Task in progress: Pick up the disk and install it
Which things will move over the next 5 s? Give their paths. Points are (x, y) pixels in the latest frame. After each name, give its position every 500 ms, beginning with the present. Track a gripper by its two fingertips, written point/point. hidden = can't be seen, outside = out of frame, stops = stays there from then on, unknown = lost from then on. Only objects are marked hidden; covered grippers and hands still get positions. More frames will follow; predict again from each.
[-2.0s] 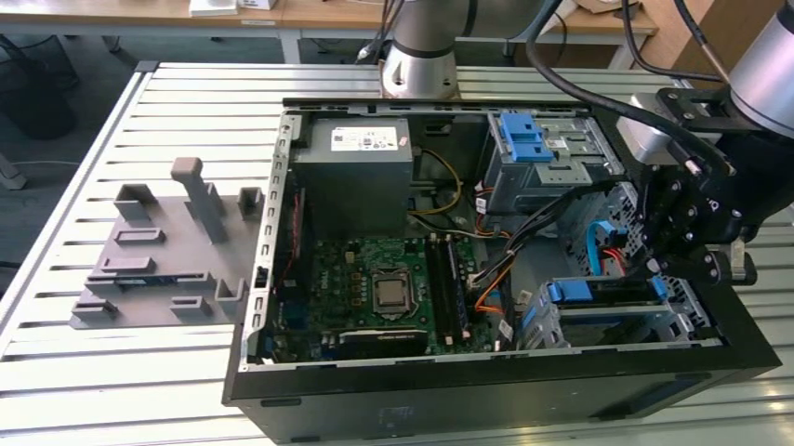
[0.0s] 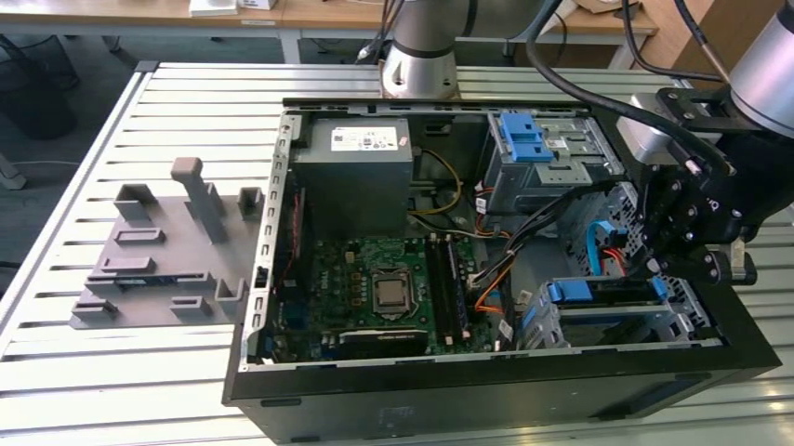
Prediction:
gripper: (639, 273)/(639, 273) (640, 271)/(641, 272) (645, 266)/(645, 267) (650, 261)/(650, 261) (654, 257)/(654, 257) (651, 257)/(651, 257) (646, 256)/(647, 257) (650, 251)/(650, 251) (644, 250)/(644, 250) (632, 250)/(632, 251) (628, 250)/(628, 251)

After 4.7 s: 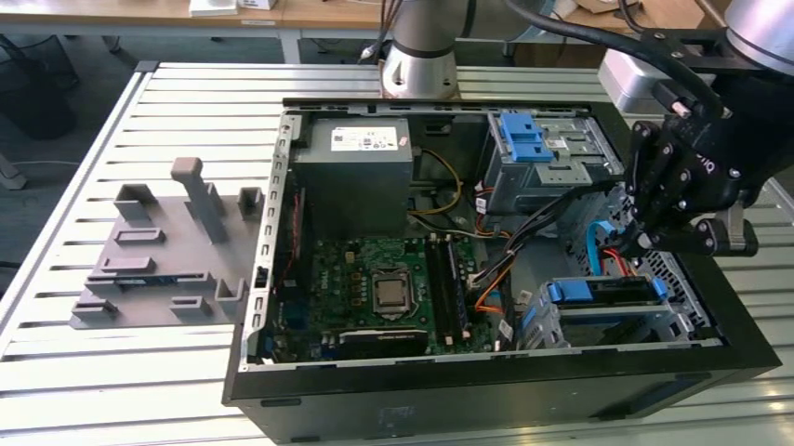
gripper: (629, 251)/(629, 251) (627, 249)/(628, 250) (626, 242)/(626, 242) (625, 234)/(625, 235) (623, 232)/(623, 232) (620, 233)/(621, 233) (617, 234)/(618, 234) (614, 238)/(614, 238) stops

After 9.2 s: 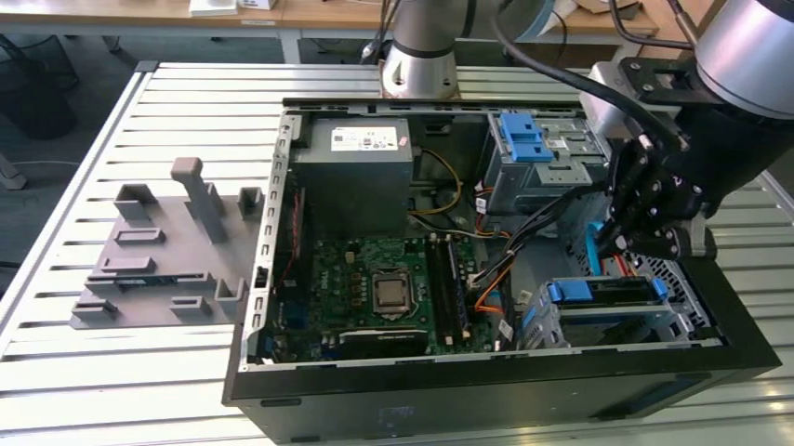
gripper: (606, 244)/(608, 250) (609, 250)/(610, 255) (609, 253)/(611, 259) (609, 261)/(611, 267) (609, 262)/(610, 268) (610, 266)/(611, 272) (611, 270)/(613, 276) stops

